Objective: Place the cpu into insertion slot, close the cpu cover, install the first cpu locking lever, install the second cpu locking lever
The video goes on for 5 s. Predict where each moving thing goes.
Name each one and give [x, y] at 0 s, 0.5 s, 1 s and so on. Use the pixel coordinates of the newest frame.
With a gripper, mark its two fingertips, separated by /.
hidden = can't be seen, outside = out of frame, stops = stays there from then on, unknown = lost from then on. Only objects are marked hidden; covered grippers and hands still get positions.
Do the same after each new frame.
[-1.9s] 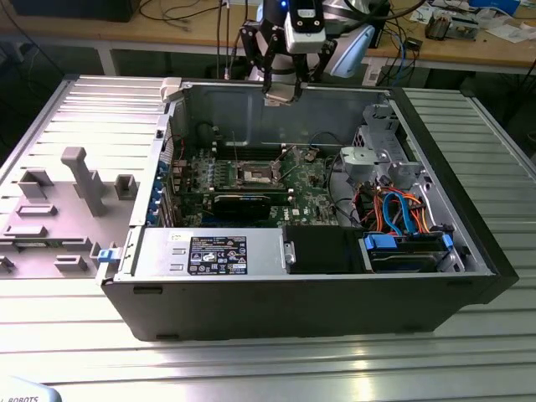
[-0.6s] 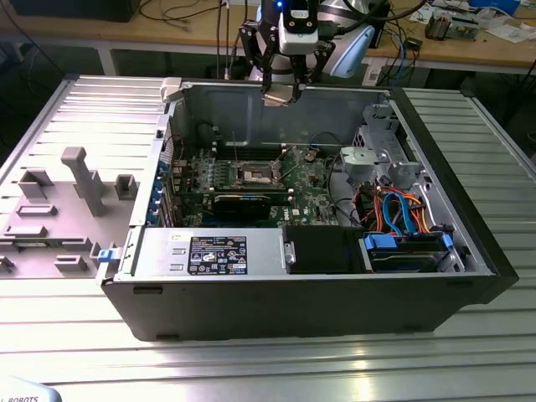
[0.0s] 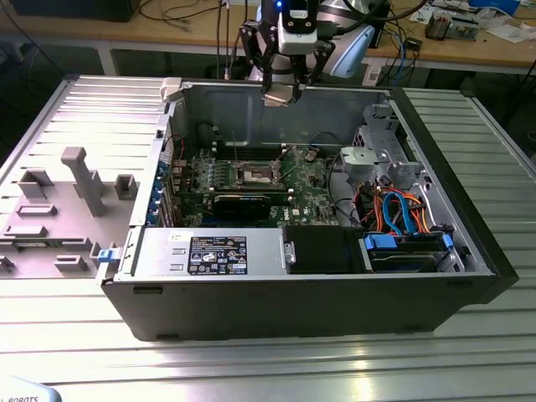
gripper: [293, 100]/[268, 92] [292, 101]/[268, 92] [291, 101]/[267, 92] [291, 101]/[267, 92] [291, 102]/[268, 92] [290, 103]/[268, 92] [286, 103]/[264, 92] [286, 106]/[266, 94] [286, 107]/[267, 95] stops

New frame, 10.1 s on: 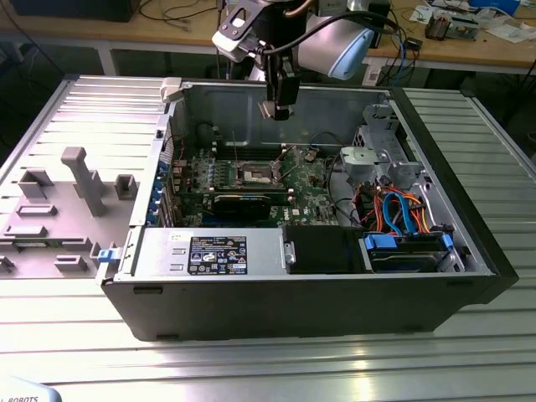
silver CPU chip: [276, 110] [276, 110] [276, 110] [276, 110] [275, 110] [275, 112] [275, 113] [273, 115] [271, 117] [269, 121] [269, 123]
gripper: [280, 119]/[273, 103] [280, 119]/[273, 103] [279, 119]/[273, 103] [278, 119]/[272, 103] [277, 119]/[271, 103] [277, 120]/[271, 104] [277, 122]/[271, 106] [276, 124]/[271, 108] [273, 126]/[268, 110] [271, 131]/[267, 115] [270, 132]/[266, 116]

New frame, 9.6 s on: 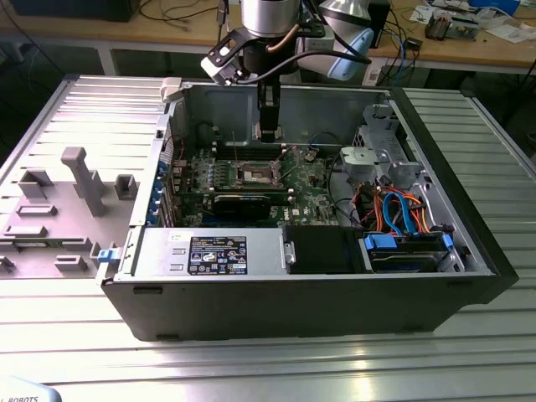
silver CPU chip: [268, 131] [268, 131] [268, 132] [268, 132] [268, 133] [267, 134] [267, 135] [266, 137] [265, 140] [264, 144] [264, 146]
gripper: [267, 141]/[267, 125] [267, 141]/[267, 125] [267, 141]/[267, 125] [267, 141]/[267, 124] [267, 141]/[267, 125] [267, 141]/[267, 125] [267, 142]/[266, 126] [265, 146]/[265, 130] [264, 150]/[263, 134] [263, 154]/[263, 137] [263, 156]/[262, 139]

